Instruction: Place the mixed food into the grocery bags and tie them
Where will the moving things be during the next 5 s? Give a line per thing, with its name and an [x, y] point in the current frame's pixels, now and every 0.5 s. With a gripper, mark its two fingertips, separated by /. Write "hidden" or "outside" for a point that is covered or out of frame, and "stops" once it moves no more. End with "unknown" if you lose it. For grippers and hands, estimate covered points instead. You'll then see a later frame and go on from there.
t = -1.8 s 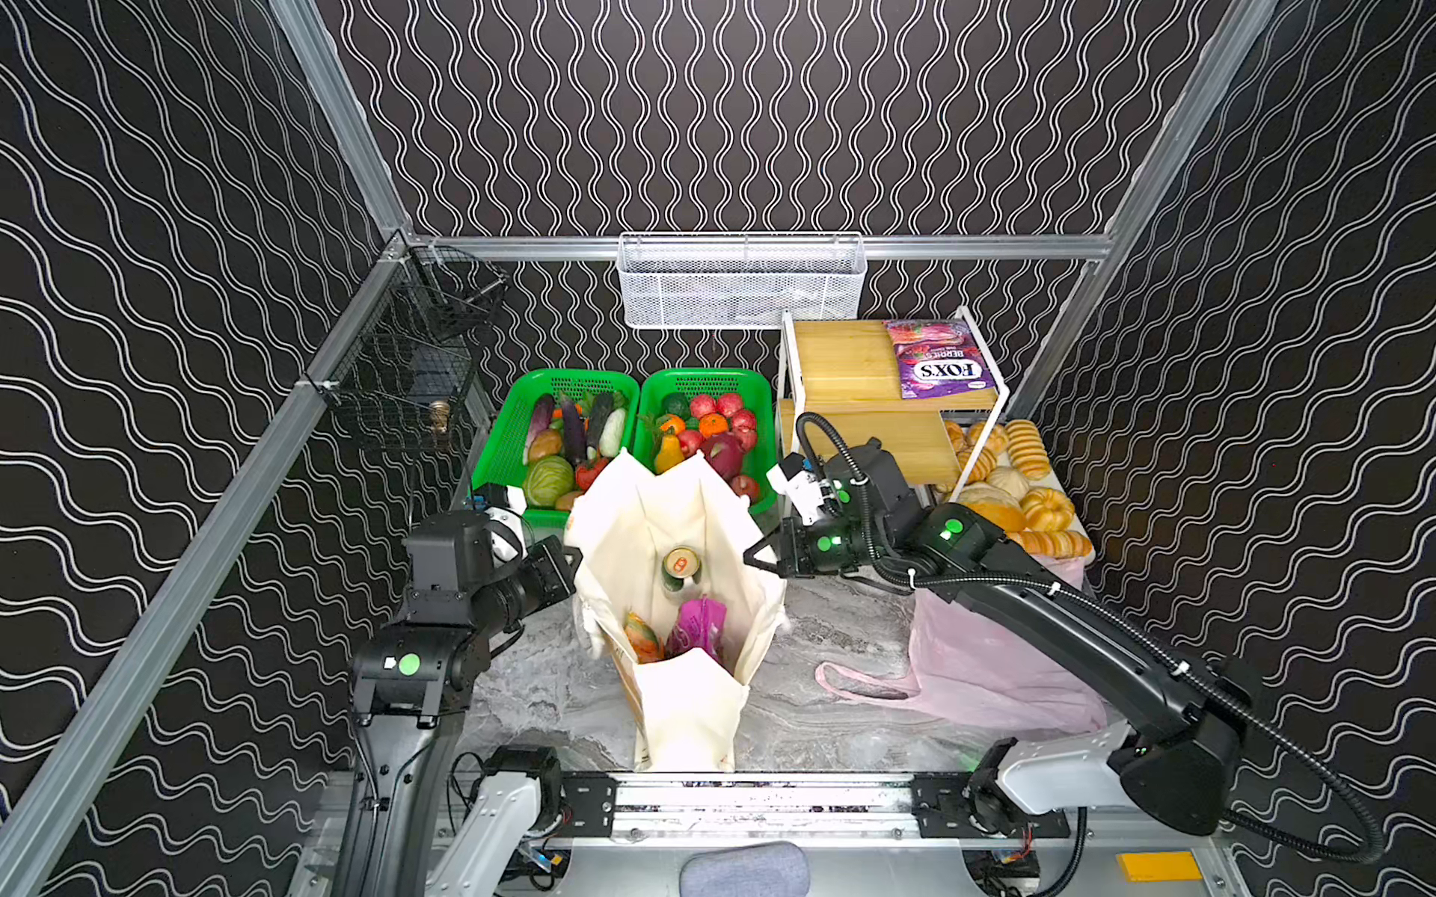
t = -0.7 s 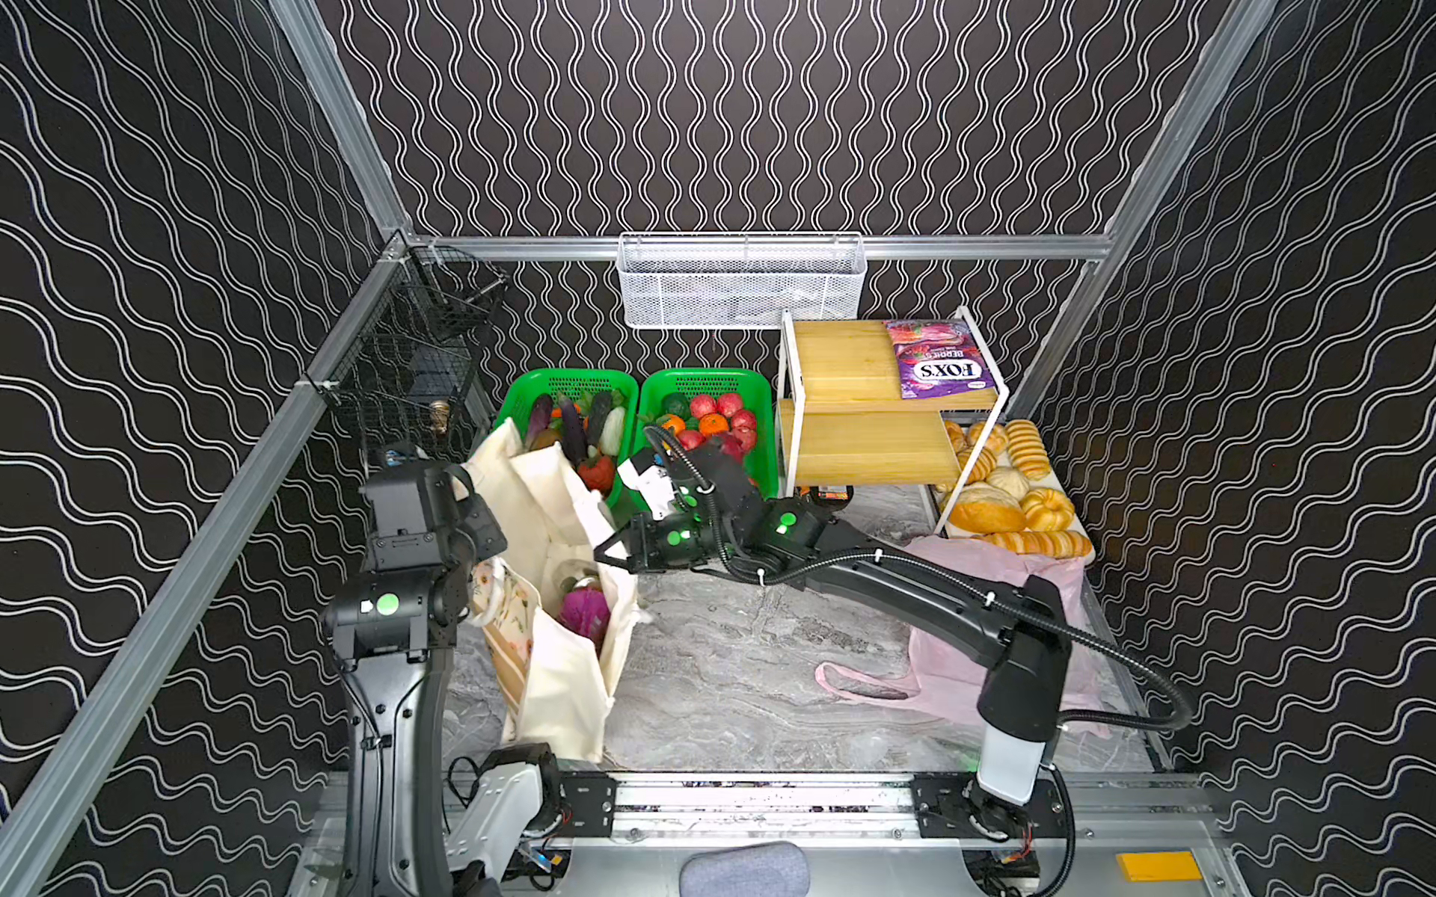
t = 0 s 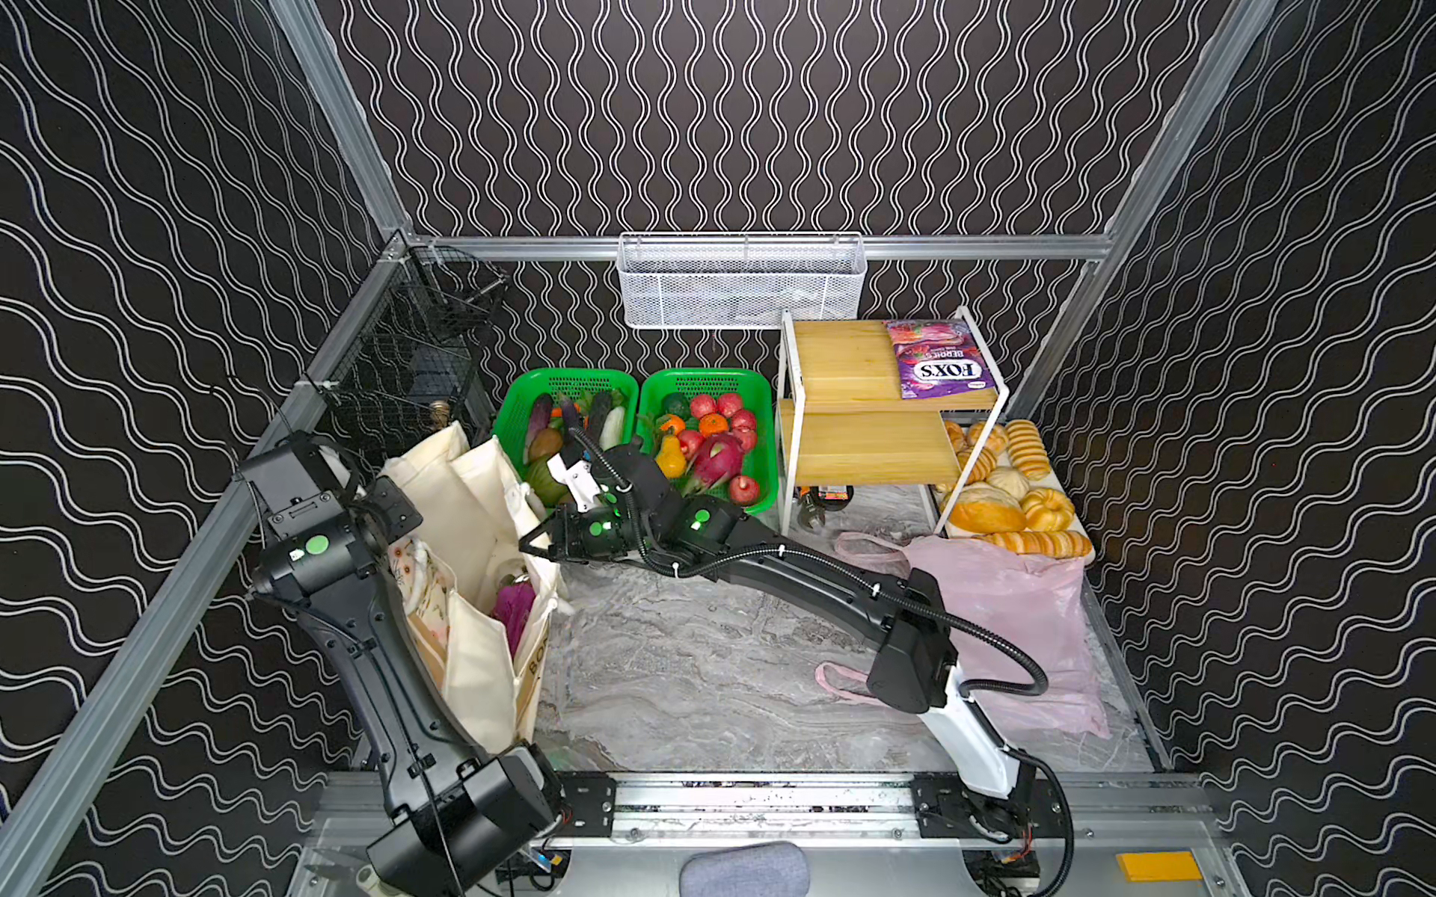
cream canvas tote bag: [469, 588] [458, 590] [453, 593] [444, 597] [435, 598] stops
left gripper: [413, 525]/[413, 534] [402, 527]/[402, 536] [385, 518]/[395, 531] [378, 494]/[401, 514] [427, 429]/[456, 463] [609, 427]/[615, 454] [810, 569]/[812, 601] [815, 595]/[801, 631] [806, 596]/[792, 633] stops
right gripper: [518, 540]/[521, 547] [498, 547]/[503, 554] [496, 540]/[500, 549] [528, 529]/[535, 545] [689, 518]/[706, 560] [859, 530]/[868, 583] [921, 583]/[919, 618] [917, 611]/[915, 642] [914, 606]/[911, 635] [910, 601]/[908, 628] [907, 600]/[905, 625]

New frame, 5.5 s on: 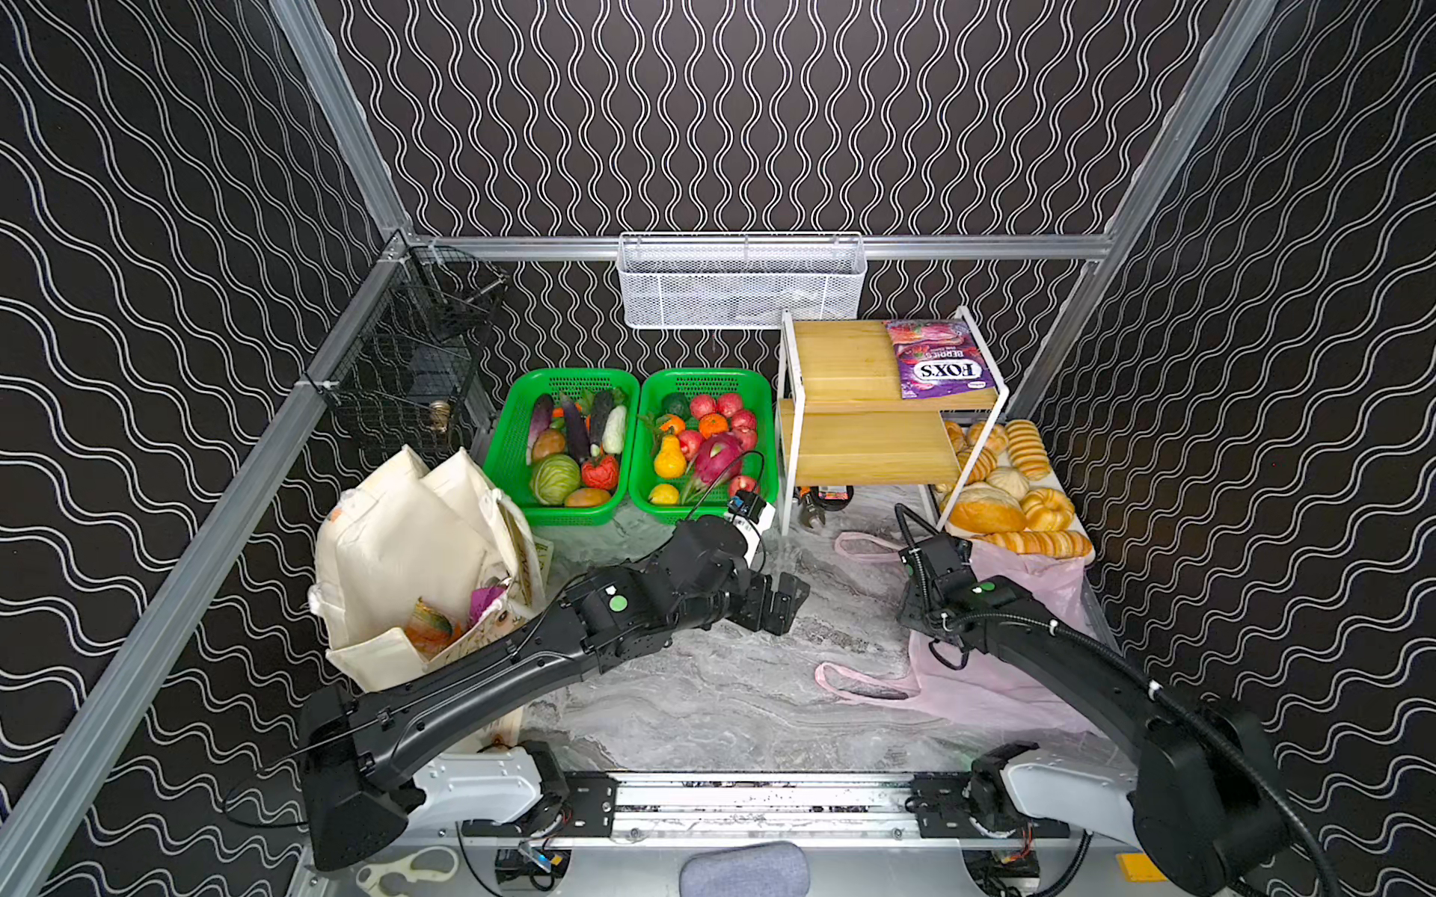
pink plastic bag: [987, 637] [972, 635] [918, 628] [864, 621] [846, 615] [830, 609] [826, 594] [856, 585] [860, 594] stops
left gripper: [810, 583]/[797, 621] [789, 572]/[778, 614] [788, 585]/[776, 625] [801, 619]/[788, 653] [802, 615]/[790, 646] [773, 610]/[764, 641] [752, 605]/[743, 635] [760, 561]/[749, 604] [724, 492]/[719, 524] [727, 501]/[719, 518] [705, 526]/[699, 539]
right gripper: [909, 605]/[909, 621] [901, 615]/[901, 625] [877, 606]/[877, 614] [846, 581]/[848, 588] [845, 578]/[847, 585] [858, 575]/[860, 582] [868, 556]/[871, 563] [873, 549]/[876, 555] stops

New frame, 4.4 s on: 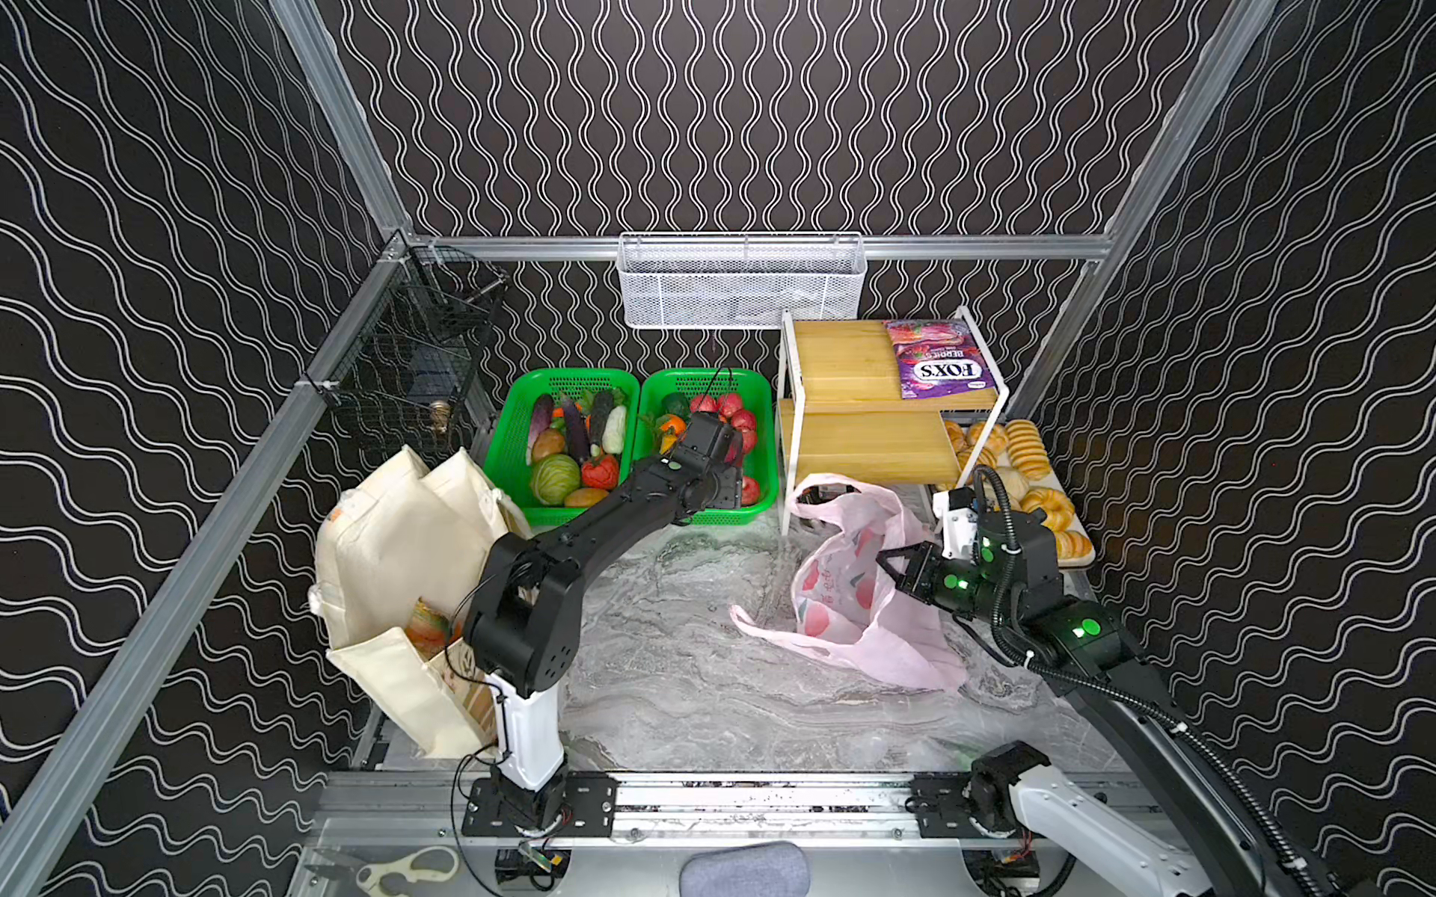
pink plastic bag: [862, 592] [865, 594] [871, 590] [866, 592] [864, 597] [858, 598] [850, 597] [844, 597] [835, 608] [835, 617] [835, 622]
green fruit basket: [705, 446] [703, 459] [705, 507] stops
pink dragon fruit: [716, 462] [716, 475] [718, 527] [716, 536] [716, 536] [721, 523] [727, 547] [776, 599] [803, 583] [805, 572] [810, 586]
yellow-orange pear: [669, 457] hidden hidden [666, 540] [666, 540] [666, 540] hidden hidden [666, 540] stops
red apple: [743, 489] [743, 503] [743, 558] [743, 567] [743, 574] [743, 577] [743, 579] hidden hidden hidden hidden
left gripper: [731, 496]/[722, 514] [709, 521]/[703, 534] [702, 572]/[698, 585] [738, 531]/[696, 536] [743, 540]/[705, 558] [740, 530]/[710, 550] [743, 554]/[722, 579] [792, 605]/[770, 626] [817, 588]/[797, 610] [822, 573]/[802, 593] [816, 553]/[809, 582]
right gripper: [875, 552]/[877, 558] [881, 553]/[884, 560] [886, 554]/[889, 561] [886, 552]/[889, 558] [880, 554]/[882, 561] [870, 554]/[872, 561] [862, 549]/[864, 556] [846, 554]/[848, 561] [835, 567]/[837, 574] stops

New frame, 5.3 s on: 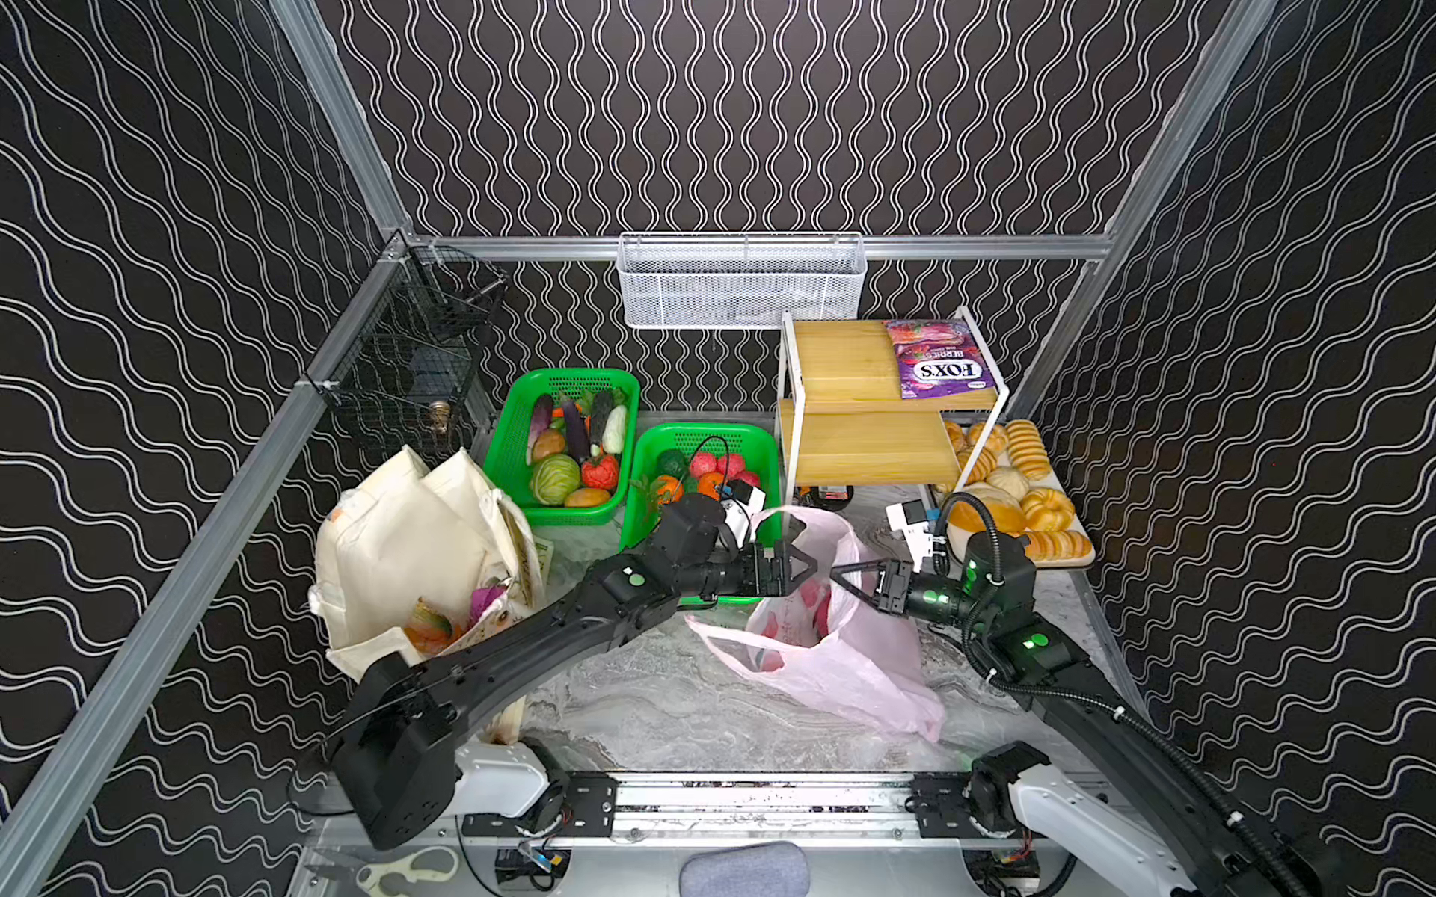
pink plastic bag: [839, 623] [855, 614] [862, 617] stops
pink dragon fruit: [821, 610] [837, 601] [848, 601] [850, 603] [850, 603] [852, 603] [852, 603] [850, 603] hidden hidden hidden
yellow-orange pear: hidden hidden [666, 540] [666, 540] [666, 540] [668, 537] [688, 529] [729, 526] [774, 553] [819, 581] [825, 596]
left gripper: [805, 527]/[817, 570] [783, 561]/[776, 597] [718, 489]/[711, 529] [701, 509]/[671, 523] [691, 529]/[649, 530] [686, 535]/[649, 532] [699, 526]/[672, 532] [734, 514]/[718, 538] [779, 538]/[763, 562] [823, 562]/[808, 585] [823, 561]/[809, 590]
right gripper: [828, 567]/[830, 574] [864, 561]/[866, 567] [875, 540]/[877, 547] [875, 544]/[877, 551] [872, 543]/[874, 550] [872, 545]/[874, 552] [874, 544]/[876, 551] [874, 538]/[876, 545] [867, 536]/[869, 543] [860, 534]/[862, 541] [871, 540]/[873, 546]

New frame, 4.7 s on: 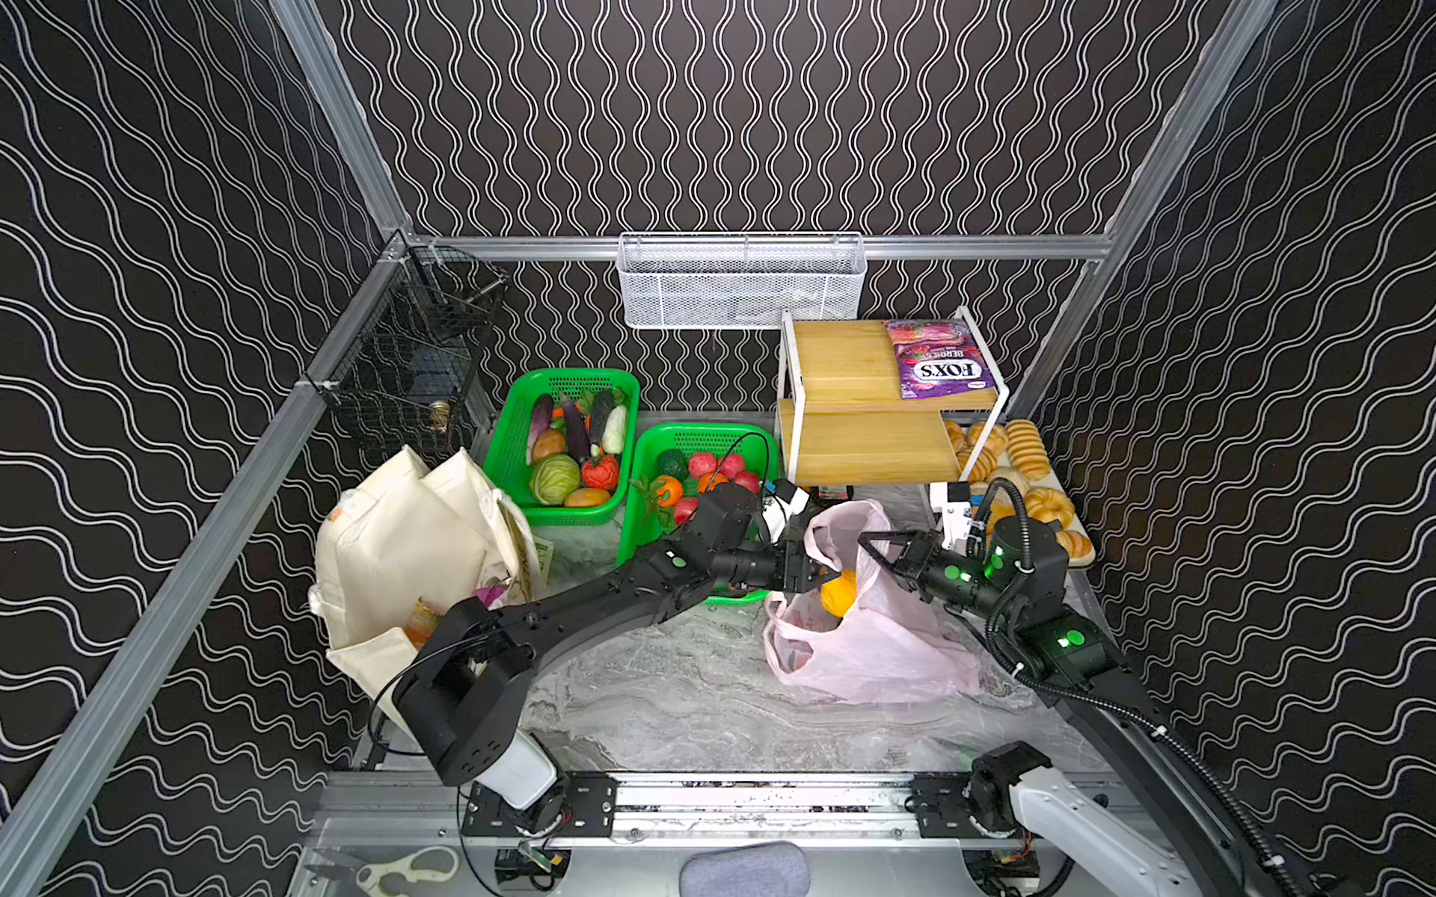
yellow-orange pear: [837, 592] [817, 598] [801, 603] hidden hidden [817, 583] [812, 601] [806, 601] stops
left gripper: [841, 572]/[826, 594] [810, 554]/[797, 587] [782, 544]/[772, 581] [768, 560]/[761, 583] [774, 552]/[767, 563] [801, 551]/[795, 560] [797, 563]/[805, 583] [739, 524]/[733, 554] [704, 533]/[681, 550] [684, 573]/[643, 563] [675, 570]/[639, 556]
right gripper: [857, 534]/[859, 540] [880, 544]/[882, 550] [897, 551]/[899, 558] [896, 550]/[898, 556] [895, 549]/[897, 556] [901, 537]/[903, 544] [902, 556]/[904, 562] [899, 550]/[901, 556] [894, 545]/[896, 552] [888, 541]/[890, 548] [880, 540]/[882, 547]

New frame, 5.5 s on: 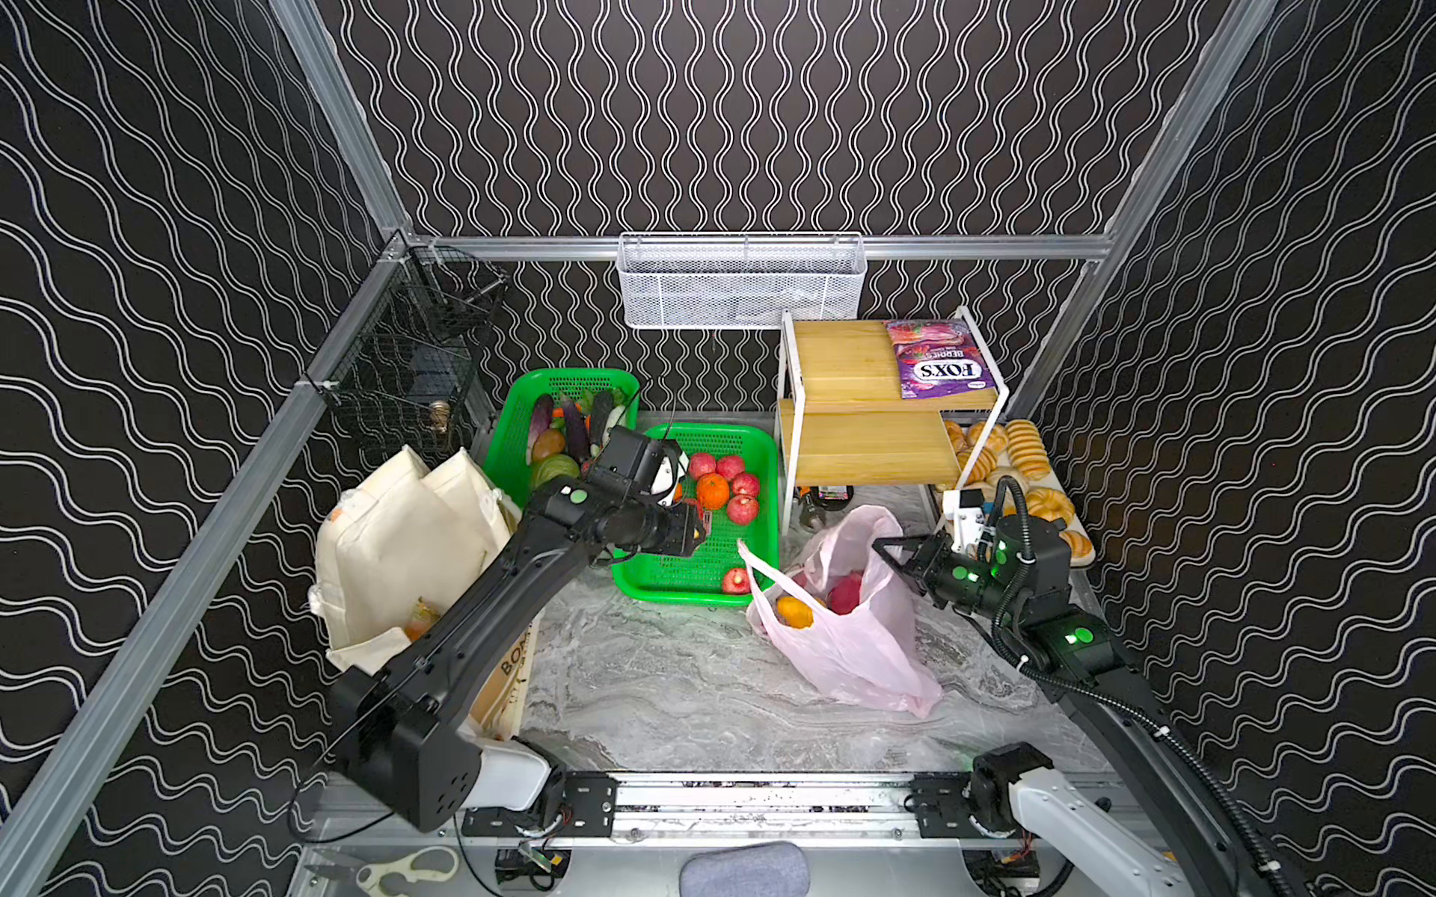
yellow-orange pear: [794, 608] [794, 612] [799, 614] [808, 635] [794, 623] [792, 619] stops
yellow lemon: hidden [716, 588] [779, 610] [808, 603] [810, 579] hidden hidden hidden hidden hidden hidden
left gripper: [707, 531]/[691, 552] [734, 583]/[720, 601] [792, 599]/[779, 617] [830, 603]/[808, 617] [832, 572]/[814, 594] [812, 581]/[803, 610] [830, 558]/[832, 588] [781, 549]/[772, 588] [715, 532]/[701, 562] [738, 561]/[698, 565] [737, 564]/[699, 567]

